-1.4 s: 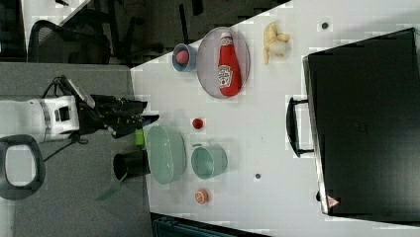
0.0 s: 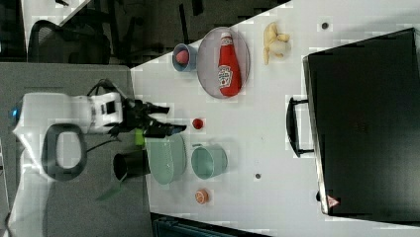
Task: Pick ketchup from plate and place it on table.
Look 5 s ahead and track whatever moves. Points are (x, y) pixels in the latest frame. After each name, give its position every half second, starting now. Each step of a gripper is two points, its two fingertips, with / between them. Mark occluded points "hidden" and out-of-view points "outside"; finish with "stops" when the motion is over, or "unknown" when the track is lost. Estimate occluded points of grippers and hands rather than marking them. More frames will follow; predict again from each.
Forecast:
red ketchup bottle: (229, 67) (229, 67) (229, 67) (229, 67) (228, 66) (228, 65) (215, 69) (200, 73) (198, 87) (204, 106) (238, 129)
black robot gripper: (169, 110)/(186, 128) (183, 99)/(202, 109) (199, 89)/(216, 96) (215, 79)/(229, 85) (222, 73)/(234, 77) (230, 67)/(239, 70) (217, 70)/(227, 74) (201, 75)/(213, 79) (198, 91)/(211, 95) (202, 113)/(216, 115) (229, 131)/(243, 134)

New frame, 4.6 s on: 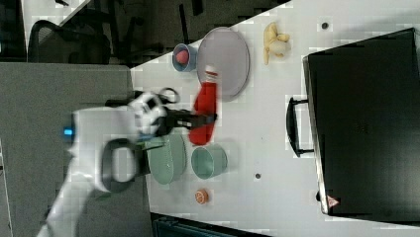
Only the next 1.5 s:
red ketchup bottle: (205, 109) (239, 129) (247, 129) (255, 128)
black robot gripper: (203, 116)/(217, 118) (228, 130)/(243, 133) (221, 121)/(239, 125) (215, 113)/(236, 118)

